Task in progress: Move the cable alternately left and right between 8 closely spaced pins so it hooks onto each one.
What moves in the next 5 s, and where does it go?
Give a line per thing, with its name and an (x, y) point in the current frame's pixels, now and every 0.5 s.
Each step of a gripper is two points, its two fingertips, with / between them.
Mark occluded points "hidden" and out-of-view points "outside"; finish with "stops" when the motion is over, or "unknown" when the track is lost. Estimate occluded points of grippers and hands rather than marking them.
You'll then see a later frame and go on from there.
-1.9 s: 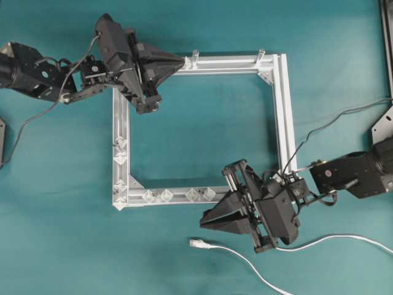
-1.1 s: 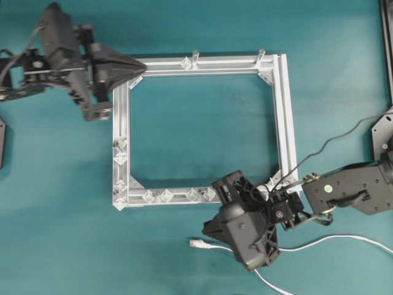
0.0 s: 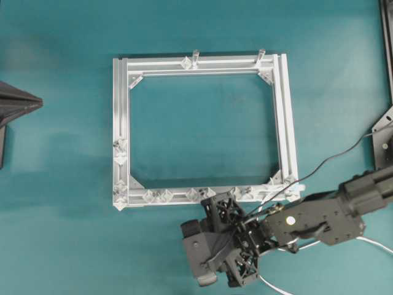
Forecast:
white cable: (298, 248) (298, 248) (298, 248) (299, 248) (302, 246) (301, 245) (299, 242) (297, 241) stops
robot's right gripper: (198, 259)/(193, 237) (195, 258)/(192, 237) (195, 251)/(194, 241) (204, 244)/(205, 233) (244, 227)/(247, 217) (255, 204)/(262, 197) (261, 188)/(270, 184) (259, 181)/(268, 178) (259, 180)/(268, 177) (258, 175)/(267, 172) (253, 153)/(262, 151)

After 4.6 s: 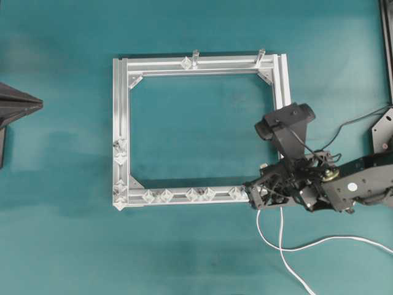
white cable: (297, 240) (296, 239) (296, 239) (296, 239) (297, 241) (298, 243) (298, 244) (298, 245) (298, 245) (304, 244) (308, 243)
robot's right gripper: (257, 172)/(266, 169) (252, 148)/(261, 146) (237, 137)/(246, 135) (208, 142)/(217, 140) (212, 162)/(221, 160) (210, 175)/(219, 173) (213, 185)/(222, 183) (214, 186)/(222, 185) (214, 187)/(223, 185) (212, 205)/(221, 203) (210, 216)/(219, 214)

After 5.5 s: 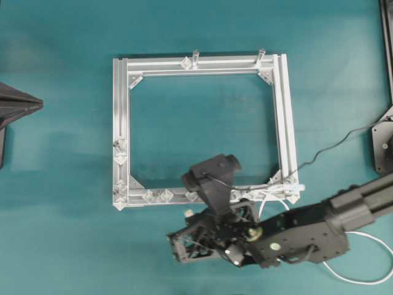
white cable: (304, 240) (301, 238) (300, 237) (299, 234) (298, 234) (298, 233) (296, 232) (293, 229) (287, 224) (284, 224) (281, 223)
robot's right gripper: (183, 218)/(192, 216) (165, 218)/(174, 215) (167, 203)/(177, 201) (165, 188)/(174, 186) (164, 184)/(173, 182) (164, 184)/(173, 182) (163, 176)/(172, 174) (161, 153)/(170, 151) (146, 151)/(155, 149) (128, 148)/(137, 146) (124, 164)/(133, 161)

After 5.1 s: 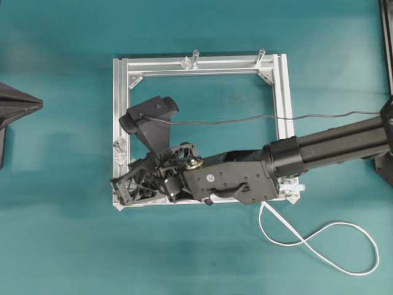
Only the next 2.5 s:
robot's right gripper: (124, 167)/(133, 164) (123, 178)/(132, 175) (121, 188)/(130, 184) (121, 188)/(130, 184) (121, 188)/(130, 185) (120, 201)/(129, 197)

